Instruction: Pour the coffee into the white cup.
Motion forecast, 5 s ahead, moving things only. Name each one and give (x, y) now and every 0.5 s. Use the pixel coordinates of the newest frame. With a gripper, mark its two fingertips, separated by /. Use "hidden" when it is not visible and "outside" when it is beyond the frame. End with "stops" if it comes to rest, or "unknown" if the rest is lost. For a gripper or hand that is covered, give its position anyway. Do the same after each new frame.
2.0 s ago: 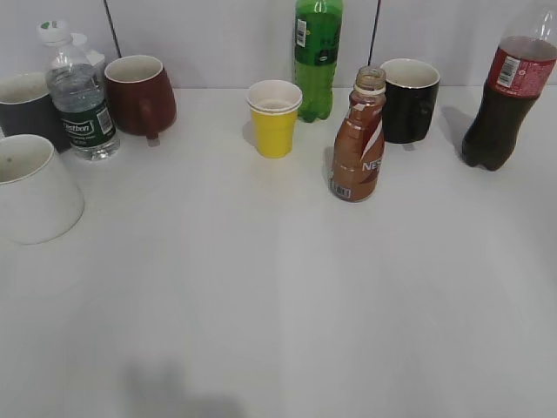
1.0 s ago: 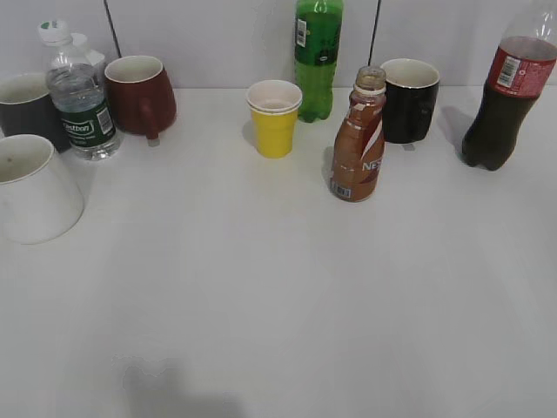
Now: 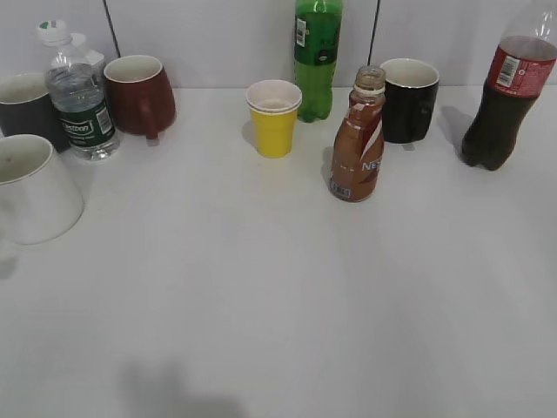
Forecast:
white mug: (31, 188) (31, 188) (31, 188) (29, 189) (29, 189) (32, 181) (38, 175) (85, 172) (144, 168) (147, 173) (147, 173)
robot's left gripper: outside outside outside outside outside outside outside (35, 122)/(38, 123) (141, 127)/(143, 129) (144, 132)/(146, 134) (145, 131)/(146, 133)

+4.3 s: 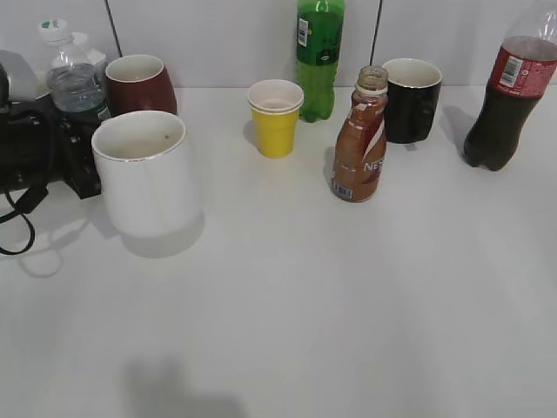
white mug: (147, 173) (147, 173) (147, 173) (146, 173) (146, 174) (146, 174) (149, 174) (167, 176) (217, 160) (288, 151) (324, 162)
brown Nescafe coffee bottle: (359, 138) (359, 138) (359, 138) (359, 138) (359, 137) (358, 136) (359, 131) (364, 108) (386, 53) (407, 10) (410, 12)
robot's left gripper: (144, 132)/(146, 134) (145, 131)/(146, 133) (145, 131)/(146, 133) (145, 131)/(146, 133) (144, 133)/(146, 134) (144, 133)/(146, 134) (144, 133)/(146, 134) (150, 134)/(151, 136) (212, 112)/(213, 115) (290, 98)/(291, 100) (320, 114)/(322, 116)
robot's right gripper: outside outside outside (435, 152)/(480, 134) (346, 195)/(382, 170) (334, 167)/(368, 145) (326, 167)/(352, 150) (325, 166)/(351, 149) (357, 86)/(389, 52) (378, 43)/outside (383, 47)/outside

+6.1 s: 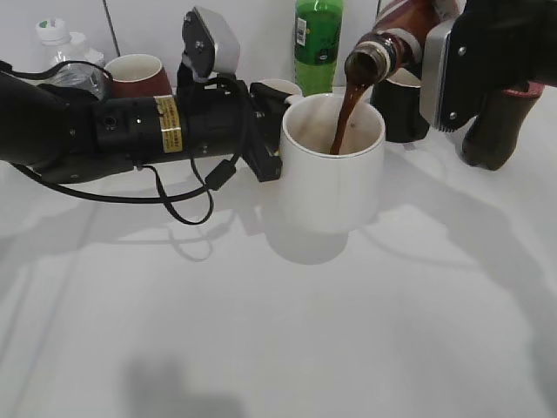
white mug: (331, 163) (331, 164) (331, 167) (330, 169) (330, 176) (330, 178) (330, 177) (331, 151) (271, 128) (186, 139) (142, 149)
brown Nescafe coffee bottle: (410, 26) (410, 27) (410, 28) (407, 25) (404, 26) (403, 28) (404, 25) (395, 24) (393, 20) stops
robot's left gripper: (325, 109)/(327, 111) (325, 109)/(327, 111) (326, 111)/(328, 114) (326, 112)/(328, 115) (328, 119)/(330, 122) (328, 120)/(330, 123) (328, 121)/(330, 124) (325, 92)/(327, 94) (271, 71)/(273, 73) (162, 97)/(165, 99) (100, 109)/(103, 109)
robot's right gripper: (395, 51)/outside (395, 50)/outside (396, 50)/outside (391, 42)/outside (391, 40)/outside (392, 38)/outside (391, 38)/outside (370, 61)/outside (358, 53)/(390, 14) (356, 46)/(391, 19) (356, 46)/(391, 19)

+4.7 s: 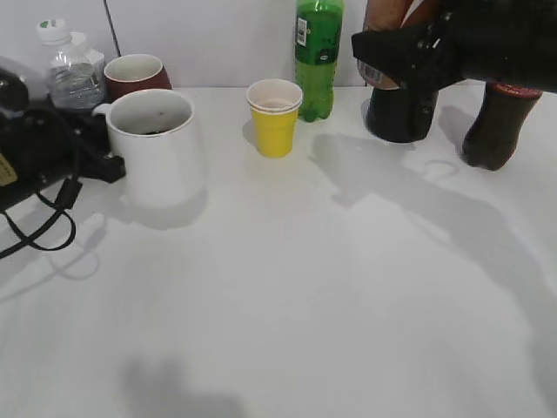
white mug: (155, 148) (135, 150) (133, 155) (132, 159) stops
brown Nescafe coffee bottle: (392, 19) (392, 19) (392, 18) (392, 18) (398, 41) (405, 91) (402, 125) (399, 133) stops
robot's left gripper: (130, 111)/(133, 113) (98, 125)/(101, 125) (92, 139)/(96, 140) (89, 138)/(103, 140) (73, 150)/(95, 153) (53, 135)/(77, 140) (51, 97)/(76, 105) (48, 106)/(73, 114) (36, 165)/(60, 166) (10, 206)/(39, 204) outside
robot's right gripper: (356, 46)/(391, 19) (356, 46)/(391, 19) (356, 46)/(391, 19) (357, 45)/(391, 19) (369, 36)/(407, 17) (377, 119)/(413, 105) (369, 164)/(402, 152) (364, 166)/(404, 152) (385, 186)/(428, 170) (463, 168)/(517, 159) outside

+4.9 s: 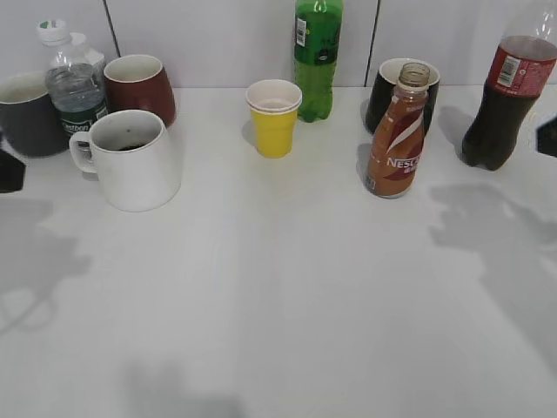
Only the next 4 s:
robot's left gripper: outside/(14, 173) outside outside stops
robot's right gripper: (545, 140)/outside outside outside stops

